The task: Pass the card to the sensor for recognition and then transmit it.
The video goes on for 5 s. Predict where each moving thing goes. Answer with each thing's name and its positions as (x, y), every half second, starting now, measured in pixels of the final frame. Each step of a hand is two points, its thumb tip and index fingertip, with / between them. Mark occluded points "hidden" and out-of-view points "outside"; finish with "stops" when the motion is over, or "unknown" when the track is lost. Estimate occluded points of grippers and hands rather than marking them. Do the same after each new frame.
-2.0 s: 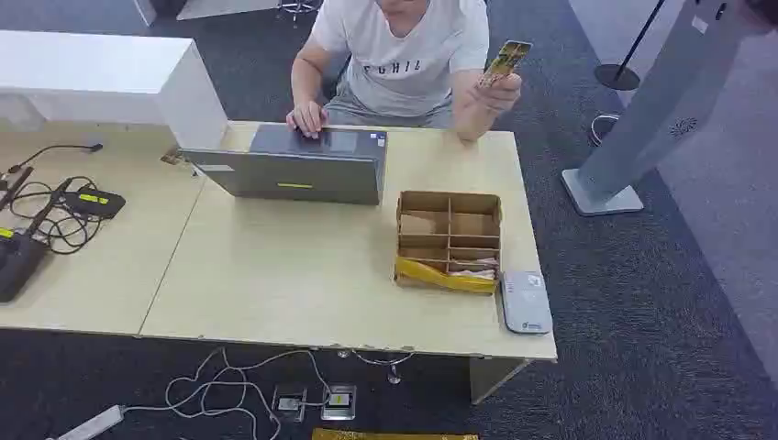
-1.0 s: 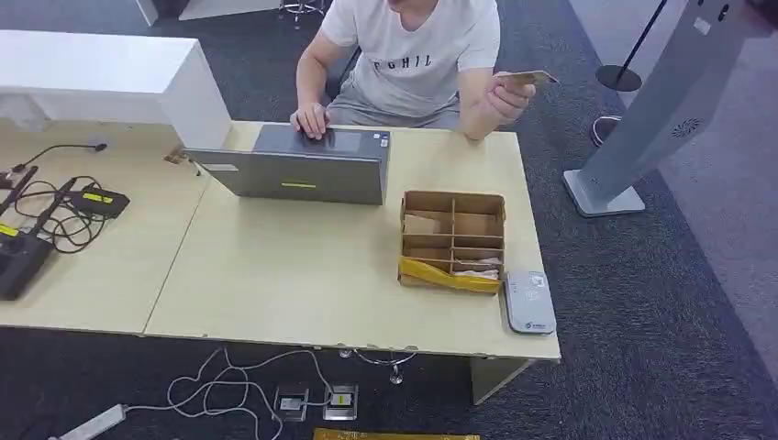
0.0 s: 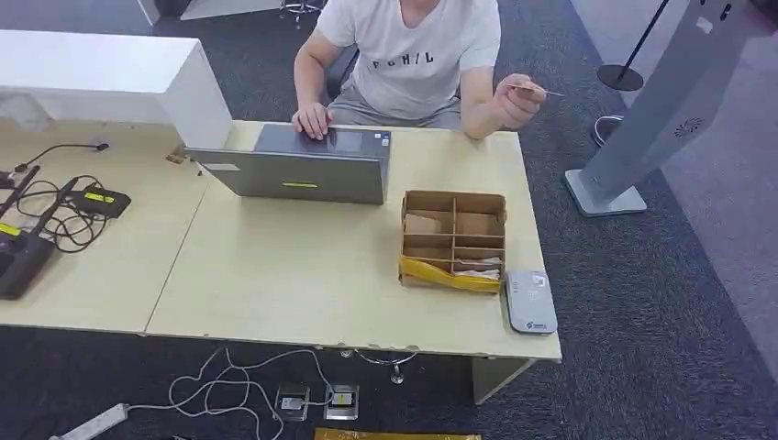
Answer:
gold patterned card: (535, 91) (491, 95) (498, 117) (566, 163) (593, 187) (603, 190) (602, 205) (575, 250) (559, 279) (552, 305) (552, 314)
human hand on the right: (523, 83)/(519, 91) (497, 87)/(497, 95) (501, 110)/(504, 119) (565, 154)/(575, 160) (587, 181)/(599, 184) (598, 173)/(596, 183) (463, 125)/(460, 140) (424, 123)/(422, 139) (424, 127)/(422, 142) (423, 130)/(422, 146) (422, 132)/(421, 149)
right robot hand: outside outside (722, 143)/(716, 62) (627, 186)/(612, 121) (606, 196)/(588, 152) (609, 195)/(597, 178) (604, 210)/(595, 200) (580, 254)/(579, 234) (565, 283)/(560, 264) (557, 309)/(551, 295) (557, 319)/(549, 308)

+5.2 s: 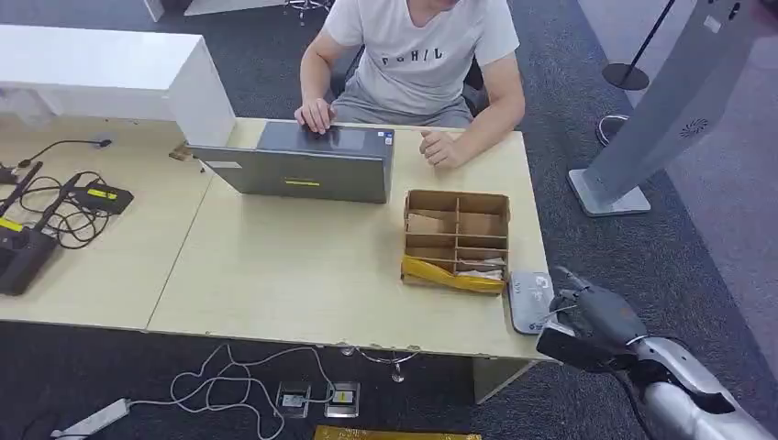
gold patterned card: (554, 314) (559, 304) (562, 298) (562, 299) (563, 300) (583, 286) (609, 267) (693, 184) (656, 150) (539, 158) (494, 165)
human hand on the right: (422, 132)/(421, 150) (422, 133)/(421, 150) (422, 134)/(421, 151) (422, 134)/(421, 151) (422, 134)/(421, 151) (422, 134)/(421, 150) (423, 134)/(422, 150) (429, 132)/(425, 150) (434, 131)/(432, 148) (469, 132)/(477, 150) (477, 146)/(479, 161)
right robot hand: (558, 318)/(551, 308) (563, 309)/(556, 299) (564, 303)/(558, 295) (562, 305)/(556, 295) (560, 307)/(554, 296) (581, 292)/(575, 281) (608, 273)/(603, 261) (690, 191)/(683, 176) (661, 156)/(655, 139) (545, 167)/(538, 145) (496, 176)/(487, 156)

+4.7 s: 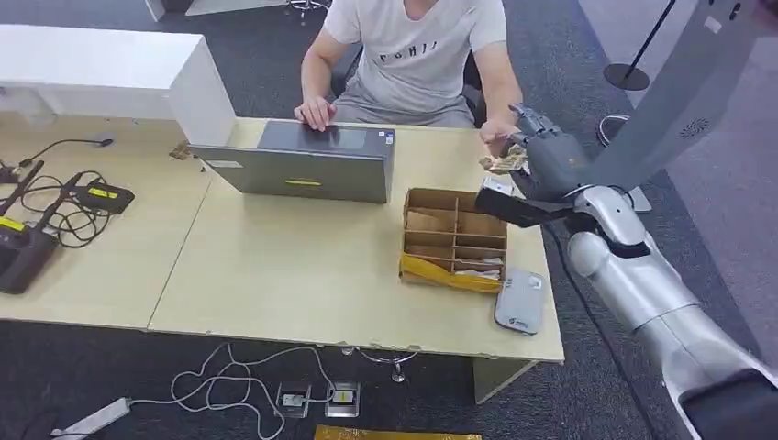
gold patterned card: (507, 162) (485, 167) (465, 144) (452, 134) (448, 140) (443, 147) hidden hidden hidden hidden hidden
human hand on the right: (484, 136)/(498, 153) (473, 153)/(467, 167) (456, 133)/(459, 146) (444, 123)/(453, 136) (439, 129)/(448, 141) (434, 135)/(443, 146) (433, 144)/(442, 154) (433, 152)/(441, 163) stops
right robot hand: (513, 171)/(504, 150) (485, 179)/(475, 160) (505, 188)/(497, 149) (524, 205)/(519, 151) (543, 234)/(543, 174) (563, 263)/(567, 196) (544, 272)/(548, 206) (518, 275)/(523, 212) (504, 277)/(511, 218) (484, 280)/(490, 220) (468, 282)/(474, 222)

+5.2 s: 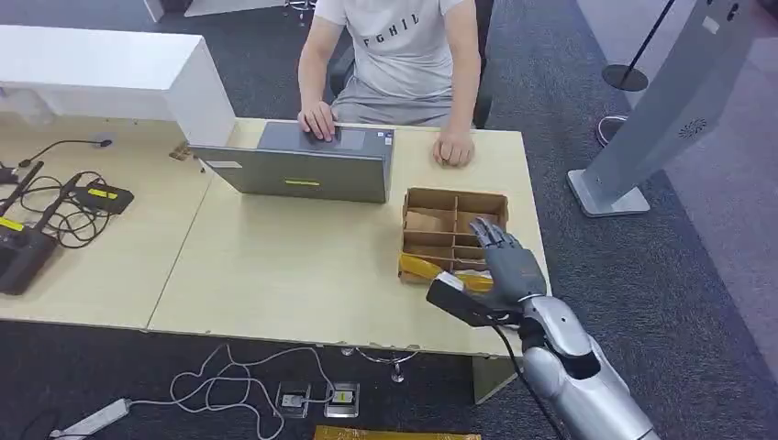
right robot hand: (464, 283)/(470, 224) (459, 288)/(465, 229) (454, 292)/(458, 234) (451, 291)/(457, 230) (453, 285)/(455, 227) (456, 274)/(456, 253) (456, 277)/(457, 251) (456, 284)/(460, 240) (455, 290)/(462, 228) (456, 293)/(464, 230) (456, 283)/(459, 237)

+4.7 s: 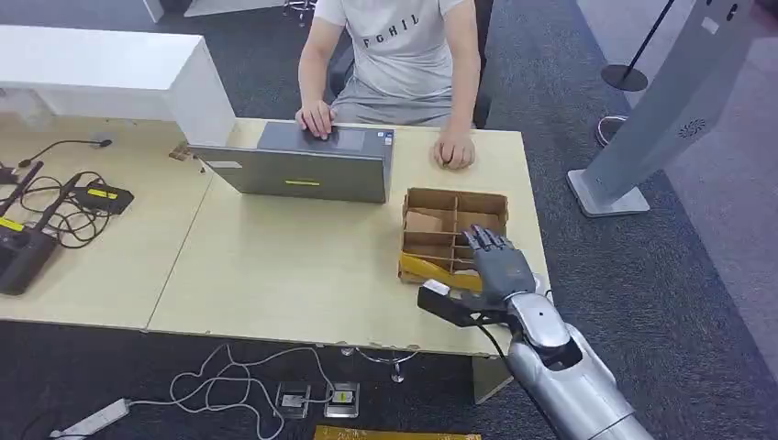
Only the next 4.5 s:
pale key card: hidden hidden hidden hidden hidden (500, 137) (500, 129) (502, 138) (493, 138) (464, 138)
human hand on the right: (434, 153)/(441, 165) (434, 153)/(441, 165) (434, 152)/(441, 164) (432, 152)/(440, 164) (433, 147)/(441, 159) (445, 118)/(454, 130) (470, 100)/(483, 108) (493, 125)/(507, 128) (490, 129)/(502, 135) (468, 134)/(475, 143)
right robot hand: (457, 293)/(464, 232) (455, 276)/(456, 241) (452, 260)/(448, 249) (458, 251)/(455, 239) (484, 201)/(481, 188) (504, 138)/(501, 125) (503, 131)/(502, 117) (501, 148)/(499, 130) (515, 155)/(521, 119) (557, 152)/(568, 88)

